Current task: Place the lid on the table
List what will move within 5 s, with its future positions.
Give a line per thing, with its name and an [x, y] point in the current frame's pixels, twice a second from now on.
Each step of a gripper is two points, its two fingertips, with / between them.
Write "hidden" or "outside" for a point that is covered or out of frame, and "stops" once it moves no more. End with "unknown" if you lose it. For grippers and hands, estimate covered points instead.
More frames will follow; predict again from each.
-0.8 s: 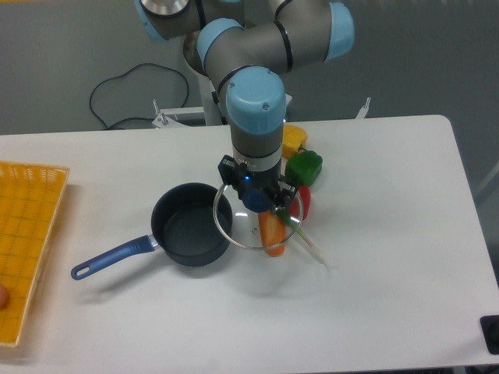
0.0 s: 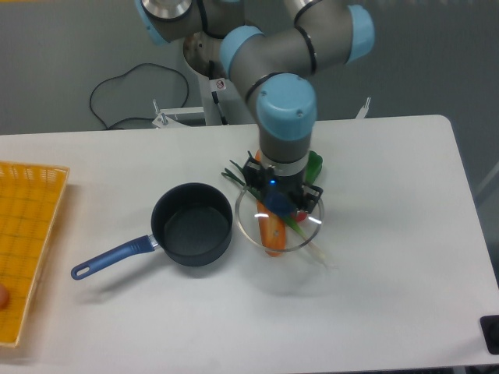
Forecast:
glass lid with blue knob: [279, 216] [306, 222] [334, 228] [361, 235] [368, 236] [375, 237] [378, 239] [377, 240] stops
gripper: [290, 212]/[266, 200] [315, 216]/[291, 205] [348, 227]/[325, 214] [375, 234]/[352, 220] [389, 239]/[367, 226] [395, 238]/[373, 225] [394, 241]/[372, 228] [391, 243]/[370, 230] stops

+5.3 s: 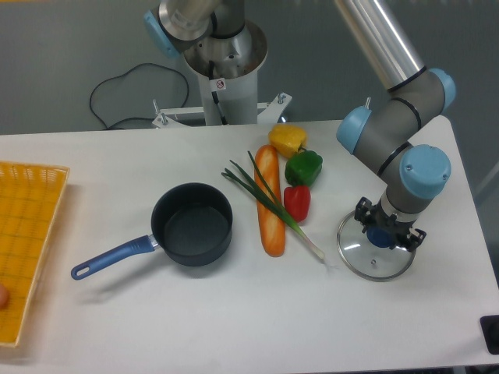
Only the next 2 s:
gripper: [390, 245]/[368, 232] [394, 247]/[365, 229] [400, 248]/[364, 226] [411, 238]/[372, 217] [408, 223]/[367, 200]

